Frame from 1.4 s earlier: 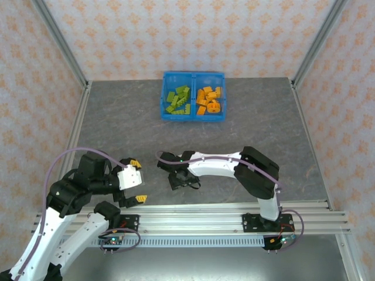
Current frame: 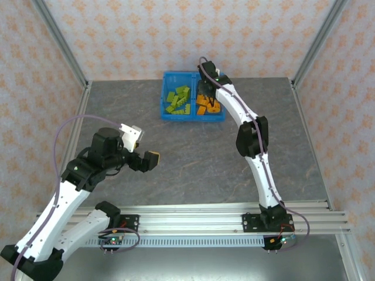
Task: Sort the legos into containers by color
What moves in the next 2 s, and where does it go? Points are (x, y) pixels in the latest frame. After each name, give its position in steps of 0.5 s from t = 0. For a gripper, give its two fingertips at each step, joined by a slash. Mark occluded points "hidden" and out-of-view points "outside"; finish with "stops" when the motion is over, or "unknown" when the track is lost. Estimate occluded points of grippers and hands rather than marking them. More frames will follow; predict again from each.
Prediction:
robot's left gripper: (139, 145)/(158, 155) (127, 141)/(149, 140) (111, 137)/(134, 137) (112, 136)/(133, 135) (114, 133)/(135, 132)
robot's right gripper: (201, 90)/(212, 92) (212, 102)/(228, 104) (255, 133)/(277, 139) (260, 135)/(280, 142) (260, 130)/(279, 138)

